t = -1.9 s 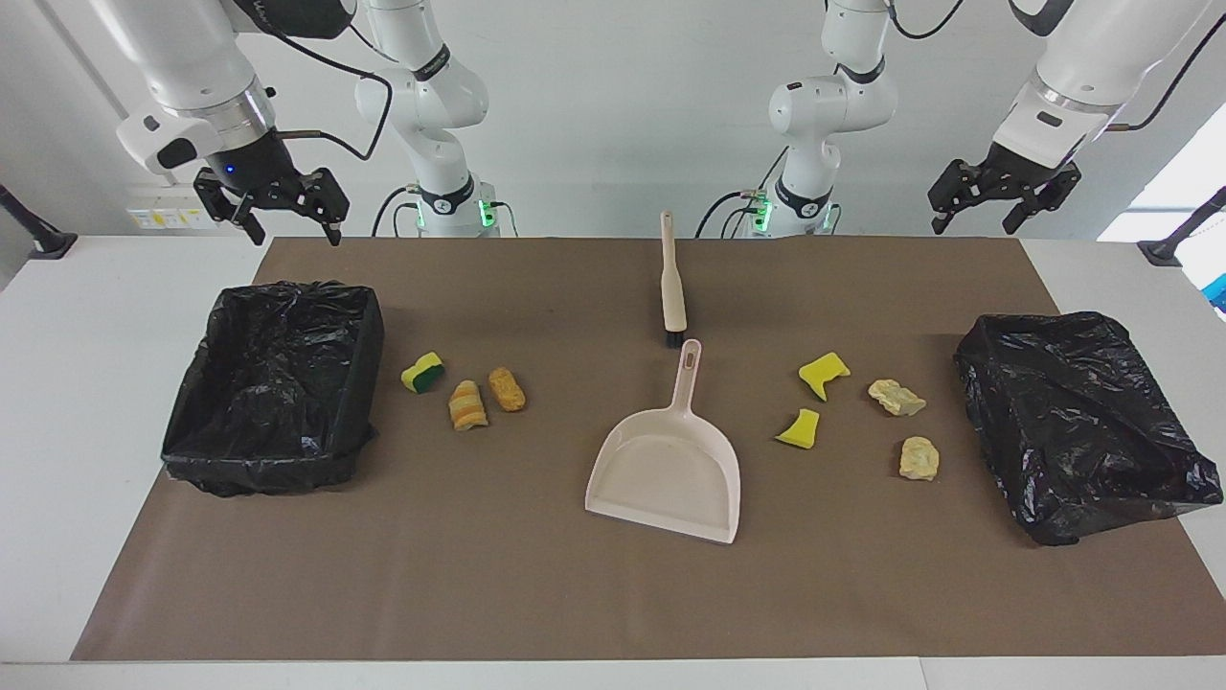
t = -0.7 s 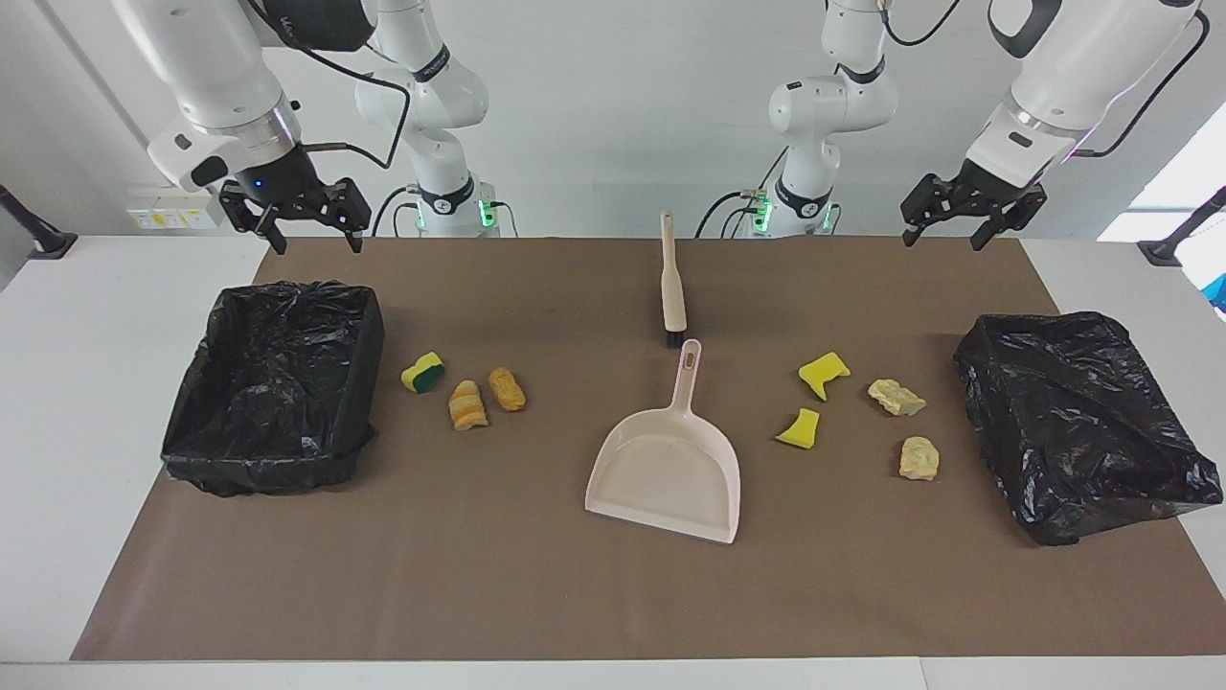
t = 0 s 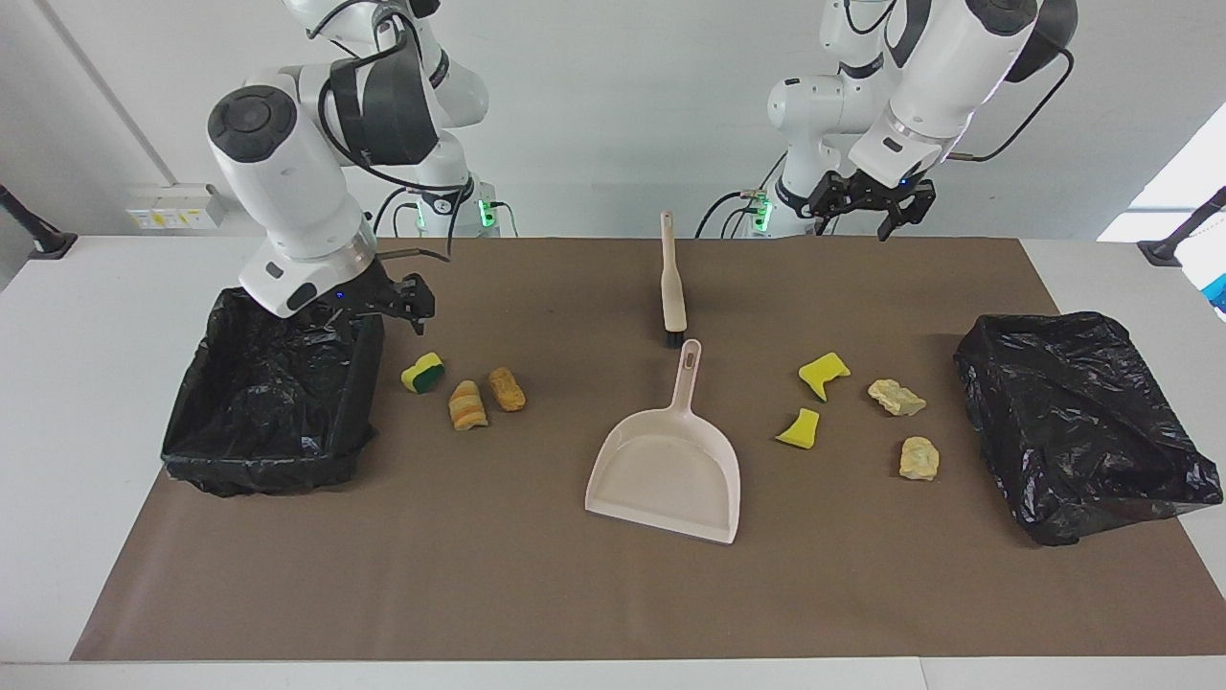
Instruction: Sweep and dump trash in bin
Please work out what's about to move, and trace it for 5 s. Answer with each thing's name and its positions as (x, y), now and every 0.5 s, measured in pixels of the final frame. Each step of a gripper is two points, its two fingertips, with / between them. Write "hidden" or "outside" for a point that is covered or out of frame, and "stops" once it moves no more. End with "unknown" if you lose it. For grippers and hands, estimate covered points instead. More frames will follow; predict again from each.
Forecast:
beige hand brush: (672, 288) (672, 288) (672, 288) (672, 288) (672, 288) (672, 288) (673, 288) (677, 288) (737, 293) (848, 309) (922, 351)
robot's left gripper: (821, 233)/(878, 238) (768, 244)/(823, 247) (703, 240)/(753, 241) (666, 242)/(712, 242) (649, 253)/(692, 253) (651, 254)/(689, 255) (666, 255)/(678, 255) (673, 254)/(685, 254) (755, 251)/(768, 249) (893, 283)/(906, 281) (922, 331)/(936, 329)
robot's right gripper: (358, 344)/(424, 338) (426, 387)/(490, 386) (452, 407)/(514, 404) (456, 411)/(516, 409) (457, 409)/(516, 407) (457, 409)/(516, 407) (457, 409)/(516, 407) (473, 407)/(532, 407) (526, 397)/(584, 402) (615, 375)/(669, 386) (653, 373)/(705, 383)

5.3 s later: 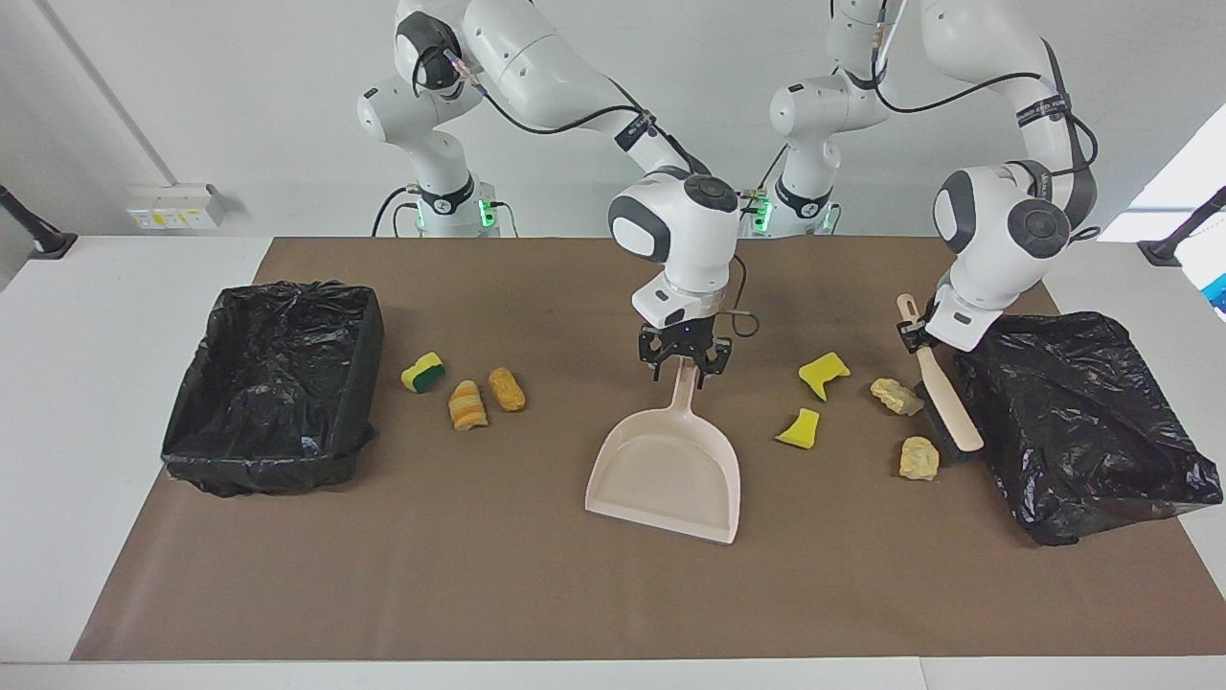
beige dustpan: (667, 464) (667, 462) (672, 461) (681, 459) (678, 440) (664, 404) (659, 396) stops
beige hand brush: (943, 387) (903, 385) (906, 398) (912, 422) (904, 427) (881, 415) (819, 395) (747, 370) (770, 352) (802, 320) (771, 315)
notched yellow sponge piece: (824, 372) (824, 372) (817, 371) (803, 370) (797, 370) (797, 370) (781, 362) (760, 352) stops
triangular yellow sponge piece: (801, 429) (801, 429) (801, 429) (801, 429) (801, 429) (801, 429) (756, 419) (696, 407) (684, 404) stops
oblong pale bread piece: (895, 397) (870, 393) (854, 393) (826, 394) (812, 395) (812, 395) (773, 381) (721, 360) stops
round pale bread piece: (919, 458) (899, 460) (892, 457) (881, 453) (873, 449) (868, 447) (804, 423) (727, 395) (711, 384) stops
robot's left gripper: (914, 349)/(928, 347) (862, 347)/(876, 345) (834, 331)/(848, 328) (895, 372)/(909, 370) (882, 390)/(896, 389) (854, 372)/(867, 370) (776, 348)/(789, 346) (718, 321)/(731, 321) (787, 296)/(800, 295) (767, 276)/(777, 270) (718, 288)/(728, 283)
robot's right gripper: (658, 379)/(699, 387) (665, 389)/(682, 391) (649, 397)/(667, 394) (630, 400)/(644, 391) (601, 416)/(607, 401) (587, 407)/(585, 392) stops

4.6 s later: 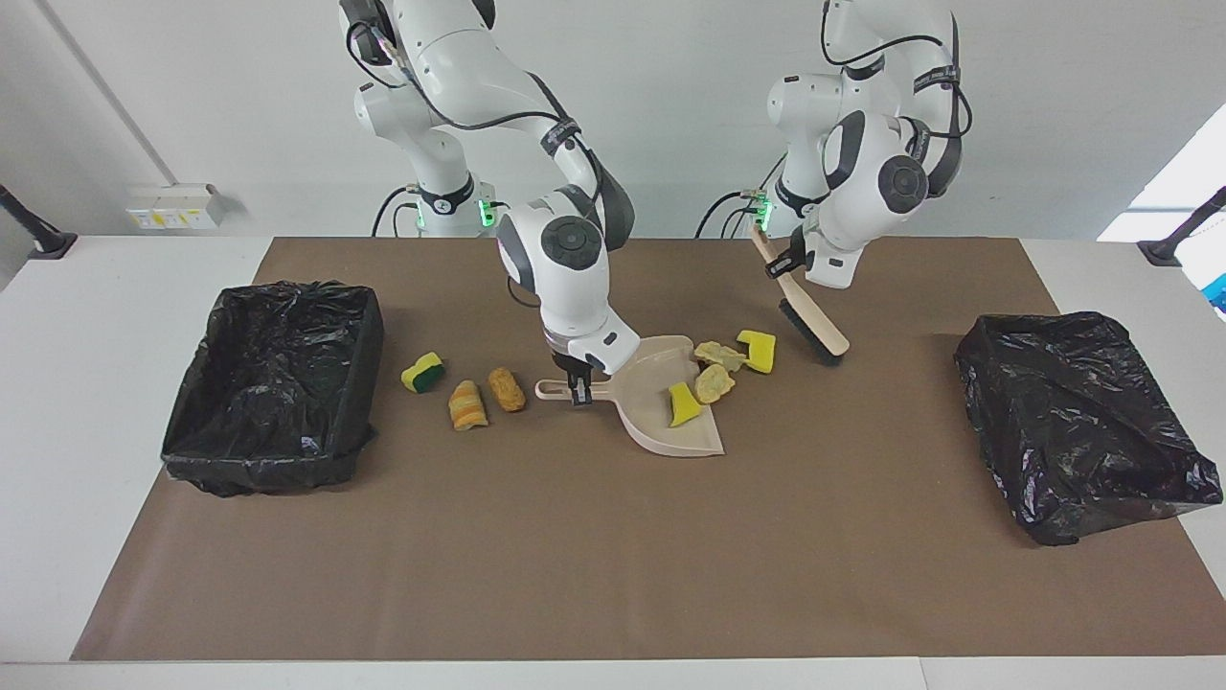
beige dustpan: (657, 395) (657, 389) (655, 389) (642, 383) stops
beige hand brush: (805, 309) (757, 318) (740, 331) (720, 332) (711, 332) (702, 329) (694, 326) (703, 319) (720, 312) (706, 307) (679, 311)
notched yellow sponge piece: (757, 351) (751, 356) (732, 373) (701, 372) (684, 372) (676, 369) (670, 365) (677, 366) (688, 371) (686, 372) (681, 384)
triangular yellow sponge piece: (684, 404) (686, 399) (684, 399) (647, 390) (628, 385) stops
oblong pale bread piece: (718, 355) (718, 355) (707, 355) (688, 352) (678, 351) (668, 351) (658, 349) (665, 343) (678, 339) (674, 340) (660, 344)
round pale bread piece: (713, 383) (714, 380) (709, 387) (673, 379) (655, 376) (647, 373) (640, 368) (642, 364) (647, 364) (645, 363) (636, 362)
robot's left gripper: (751, 280)/(760, 274) (715, 290)/(725, 285) (707, 299)/(718, 295) (684, 298)/(695, 295) (681, 296)/(692, 294) (672, 291)/(682, 289) (666, 289)/(677, 287) (689, 272)/(700, 270) (695, 267)/(706, 263) (668, 265)/(678, 260) (652, 280)/(662, 277)
robot's right gripper: (580, 404)/(579, 389) (580, 402)/(578, 387) (580, 401)/(578, 386) (566, 394)/(564, 379) stops

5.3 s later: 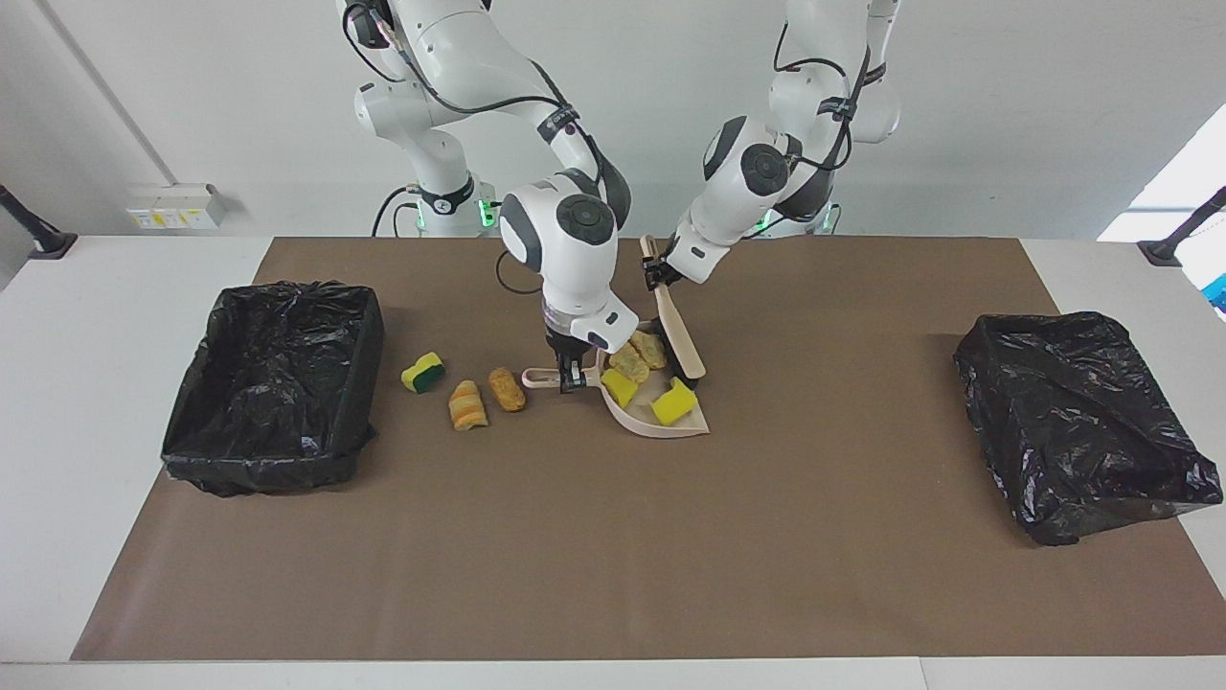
beige dustpan: (640, 380) (642, 381) (620, 387) (562, 385) (419, 375) (295, 357) (234, 332) (220, 315) (213, 294) (193, 298) (300, 343)
beige hand brush: (672, 322) (691, 322) (791, 335) (853, 343) (836, 348) (771, 338) (672, 313) stops
notched yellow sponge piece: (674, 402) (672, 399) (654, 410) (599, 408) (449, 399) (320, 383) (276, 369) (292, 380) (278, 386) stops
triangular yellow sponge piece: (619, 387) (621, 389) (600, 395) (545, 393) (402, 380) (279, 360) (235, 337) (259, 336) (282, 330) (295, 355) hidden
oblong pale bread piece: (647, 349) (649, 349) (636, 354) (587, 351) (460, 340) (350, 326) (311, 314) (331, 319) (335, 317) (335, 316) hidden
round pale bread piece: (628, 362) (630, 364) (614, 368) (562, 363) (427, 351) (312, 334) (274, 318) (301, 326) (319, 338) (322, 339) hidden
robot's left gripper: (651, 287)/(662, 286) (679, 284)/(692, 283) (778, 292)/(791, 291) (853, 302)/(866, 303) (838, 311)/(851, 312) (710, 287)/(724, 287) (651, 276)/(664, 276) (657, 280)/(669, 280) (653, 283)/(683, 284) (683, 294)/(731, 292) (819, 310)/(870, 308)
robot's right gripper: (566, 392)/(563, 377) (567, 395)/(564, 380) (536, 395)/(535, 379) (428, 384)/(431, 367) (262, 362)/(271, 345) (135, 325)/(145, 308) (132, 297)/(141, 279) (78, 250)/(89, 232) (110, 254)/(120, 236) (75, 249)/(85, 231) (194, 286)/(210, 271)

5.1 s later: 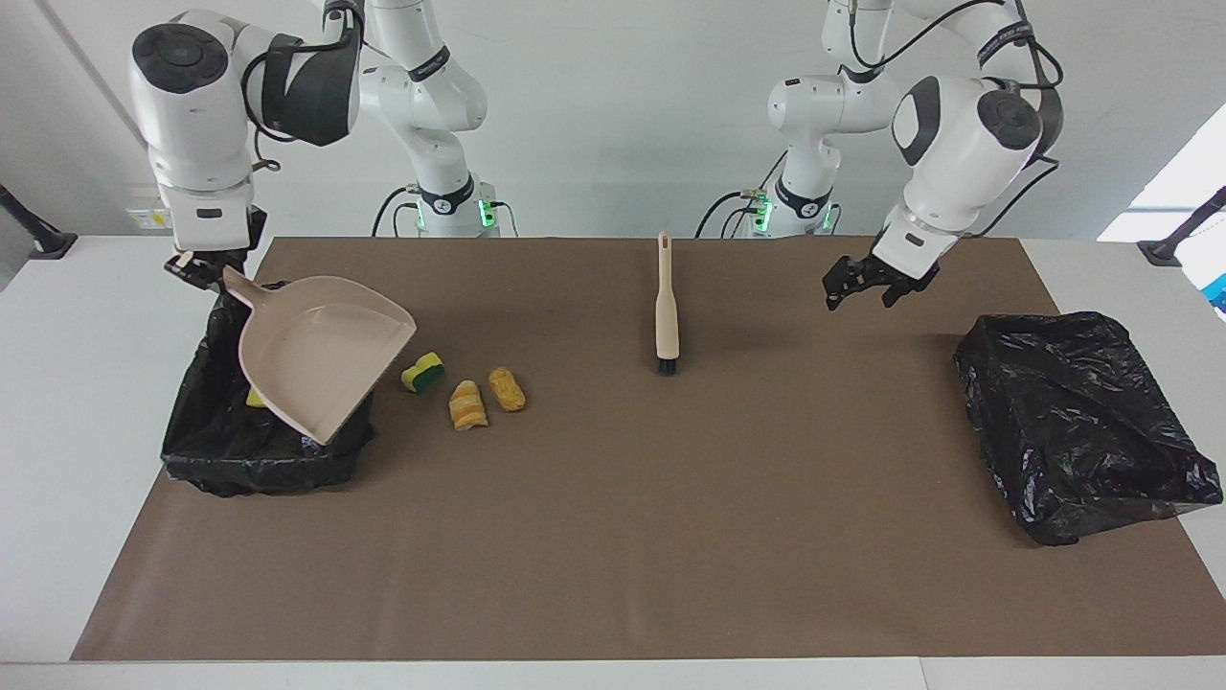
beige dustpan: (318, 351) (376, 381) (534, 455) (611, 473) (646, 487) (658, 505) stops
beige hand brush: (667, 310) (667, 310) (667, 310) (667, 310) hidden hidden (667, 310) (667, 310) (664, 310) (646, 310) (582, 318)
robot's left gripper: (834, 306)/(886, 303) (902, 279)/(959, 274) (906, 241)/(967, 237) (910, 231)/(973, 228) (928, 235)/(991, 234) (937, 235)/(999, 234) (942, 233)/(1007, 233) (956, 236)/(1023, 238) stops
robot's right gripper: (217, 290)/(233, 276) (352, 329)/(372, 320) (493, 369)/(512, 365) (612, 388)/(631, 388) (648, 424)/(667, 426) (652, 400)/(700, 403) (660, 325)/(711, 329) (645, 276)/(689, 279) (653, 271)/(669, 272) (659, 269)/(672, 270) (582, 262)/(596, 264)

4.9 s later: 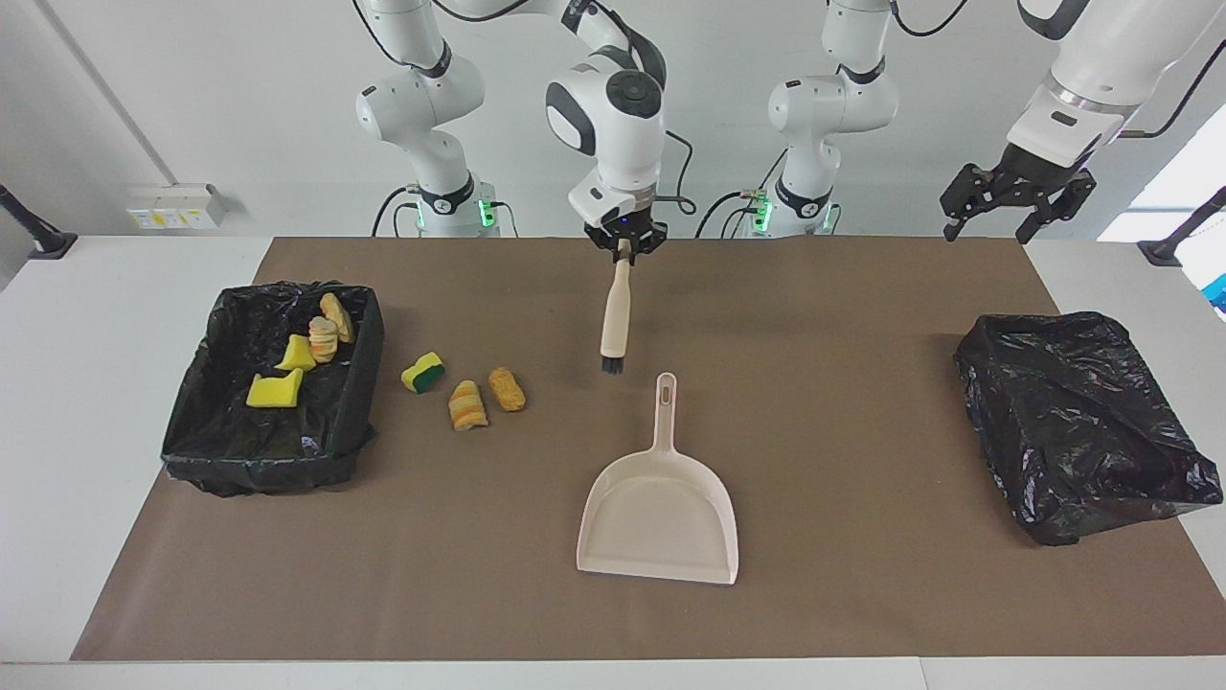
beige dustpan: (659, 506) (659, 506) (659, 506) (659, 506) (659, 506) (659, 506) (659, 506) (660, 505) (688, 470) (688, 462) (680, 380)
beige hand brush: (617, 309) (509, 340) (460, 345) (413, 322) (410, 319) (444, 334) (461, 338) (437, 351) (444, 357) (444, 357) (420, 366)
yellow and green sponge piece: (423, 372) (423, 372) (424, 372) (423, 372) (421, 374) (448, 378) (478, 378) (471, 381) (471, 381) (469, 380) (458, 391)
robot's left gripper: (956, 236)/(1023, 238) (962, 235)/(1029, 236) (959, 241)/(1027, 242) (816, 318)/(880, 326) (731, 414)/(789, 421) (654, 405)/(710, 414) (639, 415)/(692, 424) (655, 420)/(675, 423) (698, 384)/(716, 389) (726, 332)/(742, 342) (730, 310)/(743, 321)
robot's right gripper: (615, 261)/(629, 263) (498, 294)/(512, 296) (441, 279)/(456, 284) (421, 267)/(435, 271) (436, 287)/(449, 291) (478, 280)/(492, 282) (443, 283)/(458, 284) (429, 296)/(444, 295) (434, 308)/(448, 307) (418, 312)/(433, 311) (412, 318)/(427, 316)

